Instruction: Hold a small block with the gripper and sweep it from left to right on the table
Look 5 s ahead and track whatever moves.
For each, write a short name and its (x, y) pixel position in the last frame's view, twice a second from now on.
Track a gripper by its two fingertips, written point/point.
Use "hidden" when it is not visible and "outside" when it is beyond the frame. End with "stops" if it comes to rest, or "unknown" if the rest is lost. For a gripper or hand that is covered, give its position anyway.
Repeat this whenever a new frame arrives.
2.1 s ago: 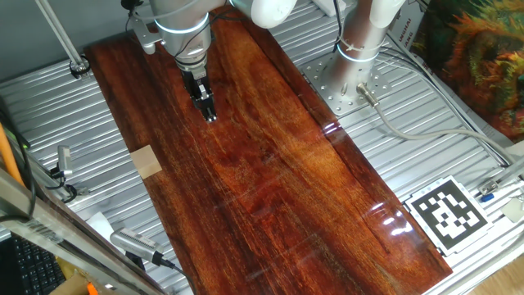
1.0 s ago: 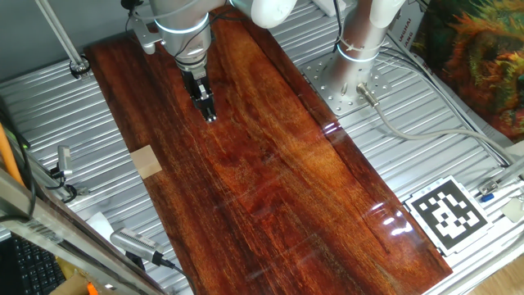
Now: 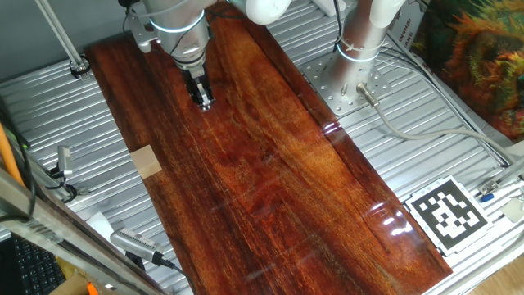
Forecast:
gripper: (204, 110)/(201, 104) (201, 108)/(201, 108) (179, 118)/(179, 118) (150, 130)/(148, 127) (149, 140)/(144, 130) (146, 147)/(141, 136) (147, 156)/(141, 141) (149, 164)/(139, 139) (151, 167)/(141, 141) (153, 170)/(143, 144) (153, 170)/(144, 147)

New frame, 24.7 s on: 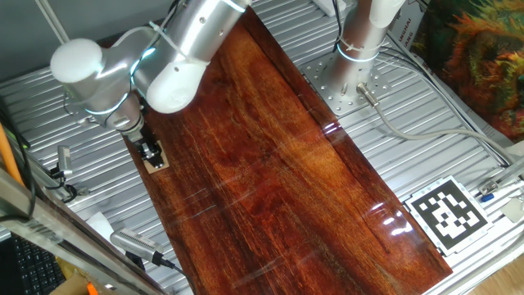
small wooden block: (154, 157) (156, 156) (156, 156) (156, 157) (158, 155) (156, 155) (157, 155) (167, 148) (172, 146) stops
gripper: (160, 164)/(154, 149) (162, 162)/(156, 148) (162, 163)/(156, 148) (163, 163)/(157, 148) (162, 163)/(156, 148) (162, 163)/(156, 149) (163, 160)/(158, 145) (178, 153)/(172, 139) (176, 155)/(170, 140) (177, 155)/(170, 140) (172, 153)/(166, 138)

